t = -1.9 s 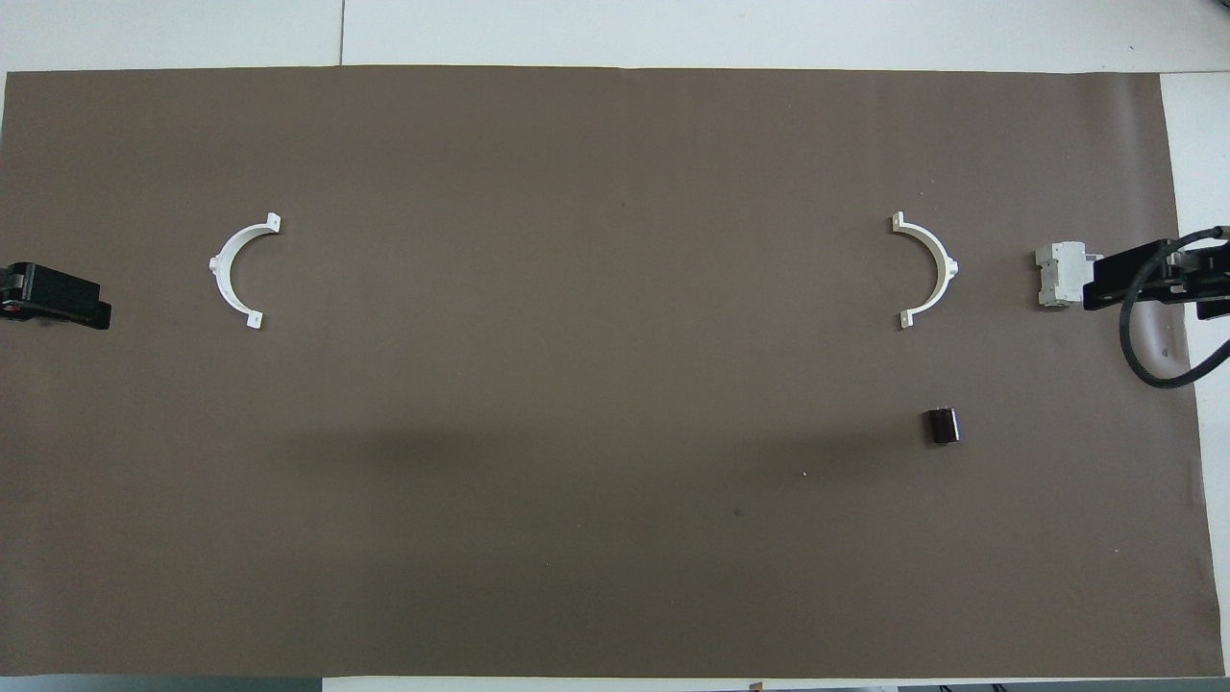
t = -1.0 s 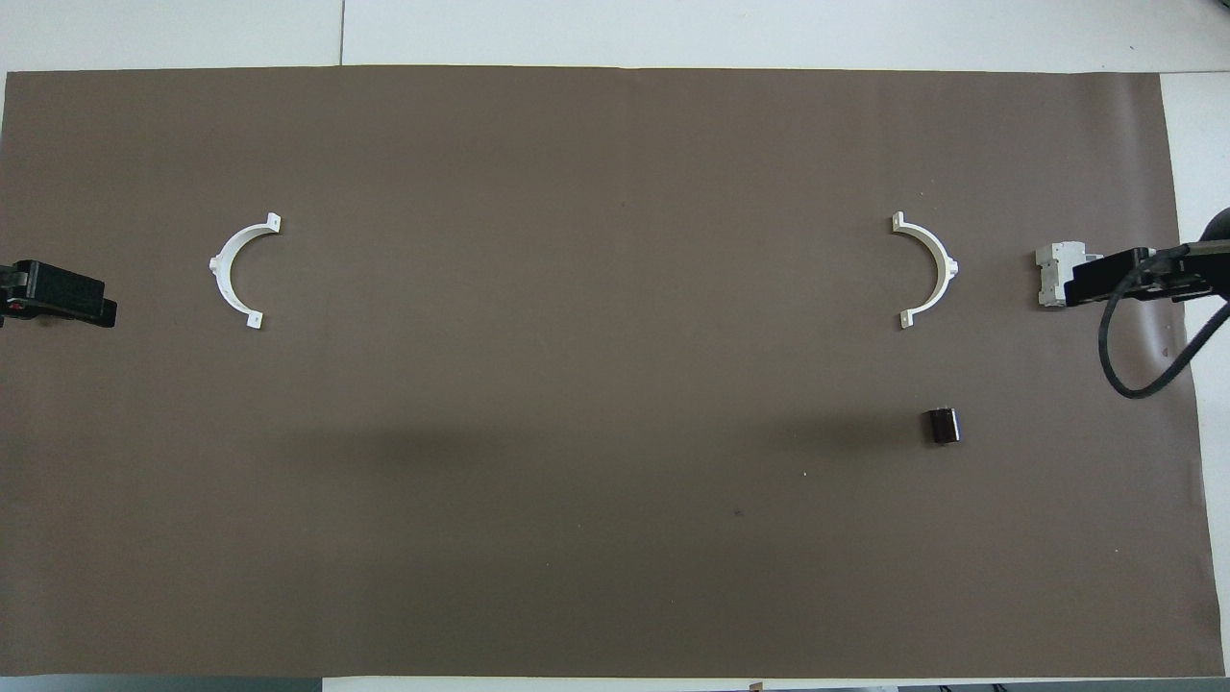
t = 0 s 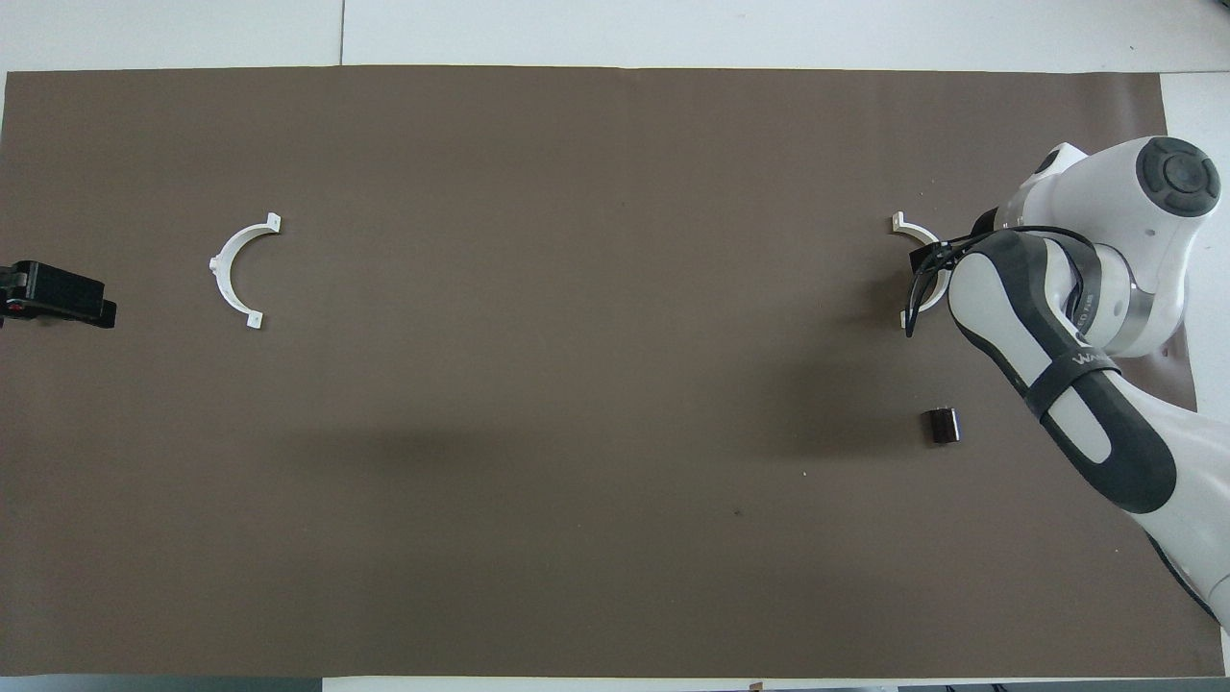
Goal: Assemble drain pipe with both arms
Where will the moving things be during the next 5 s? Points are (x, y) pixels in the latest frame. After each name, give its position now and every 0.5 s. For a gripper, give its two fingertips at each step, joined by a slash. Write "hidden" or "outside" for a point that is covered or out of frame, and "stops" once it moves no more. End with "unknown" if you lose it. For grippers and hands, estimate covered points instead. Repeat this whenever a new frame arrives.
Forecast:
white half-ring pipe clamp: (244, 271) (244, 271) (244, 271) (244, 271) (244, 271) (244, 271) (241, 262) (290, 245) (402, 249) (488, 264) (523, 273)
white half-ring pipe clamp: (924, 269) (921, 270) (916, 272) (807, 244) (658, 269) (617, 285) (609, 289) stops
robot's left gripper: (101, 314)/outside (113, 307)/(10, 309) (159, 299)/(71, 300) (209, 269)/(135, 271) (243, 264)/(177, 261) (234, 266)/(182, 256) (216, 254)/(202, 252) (258, 231)/(242, 229) (396, 247)/(380, 246) (483, 263)/(468, 261) (510, 264)/(495, 262)
robot's right gripper: (971, 260)/(915, 269) (961, 263)/(919, 270) (942, 267)/(928, 269) (821, 228)/(805, 230) (655, 274)/(640, 275) (640, 281)/(626, 284) (637, 281)/(619, 285) (695, 245)/(626, 254) (981, 246)/(887, 238) (1104, 304)/(1001, 295) (1113, 312)/(1013, 305)

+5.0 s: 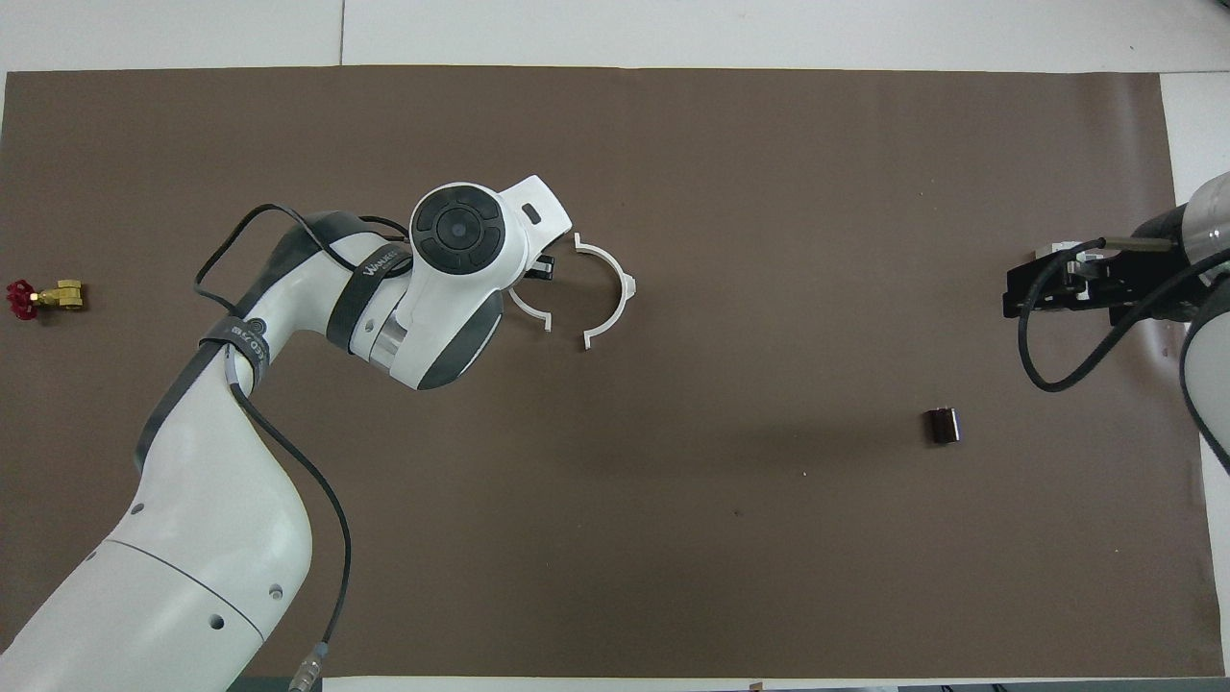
white half-ring pipe clamp: (523, 273) (532, 280) (540, 286) (550, 290) stops
robot's left gripper: (509, 264)/(494, 262) (520, 273)/(506, 270) (528, 278)/(514, 275) (539, 284)/(525, 282) (539, 284)/(525, 283) (539, 284)/(525, 283) (540, 284)/(525, 282) (541, 283)/(527, 281) (542, 280)/(528, 278) (542, 280)/(527, 278) (562, 277)/(511, 270)
robot's right gripper: (1112, 313)/(1012, 306) (1121, 310)/(1021, 304) (1168, 306)/(1068, 300) (1176, 299)/(1074, 293) stops

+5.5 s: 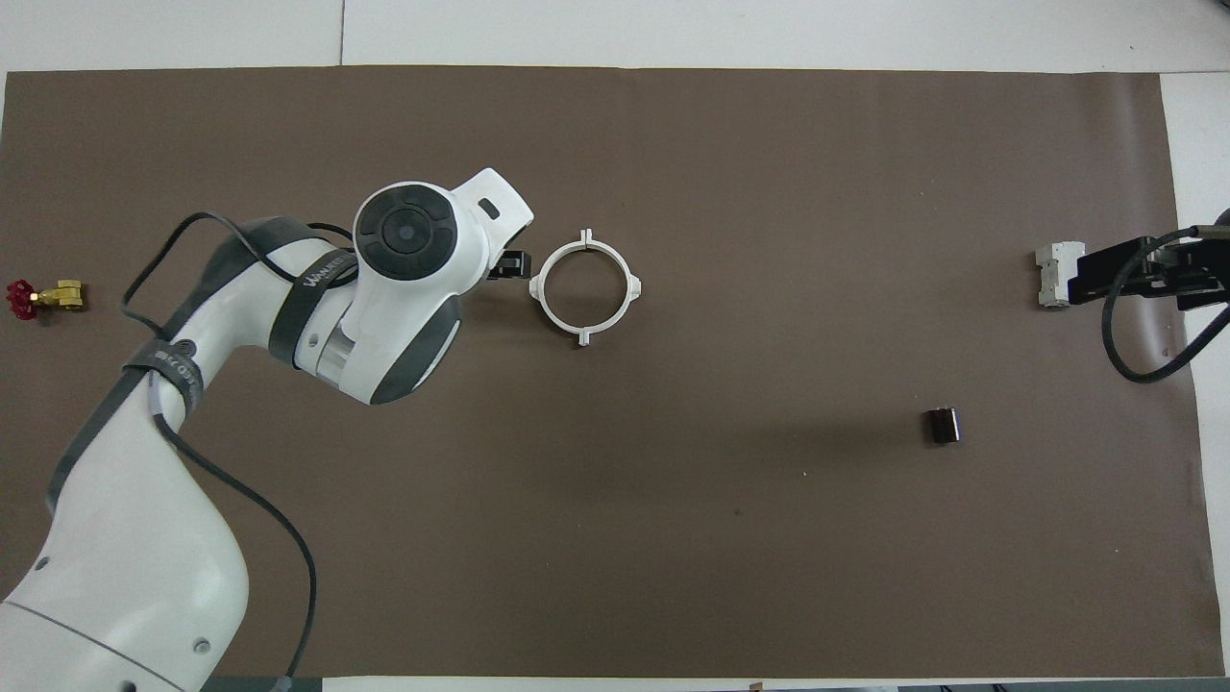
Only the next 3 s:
robot's left gripper: (501, 265)/(430, 263) (325, 261)/(243, 279) (193, 268)/(104, 287) (86, 280)/outside (96, 308)/outside (98, 307)/outside unknown

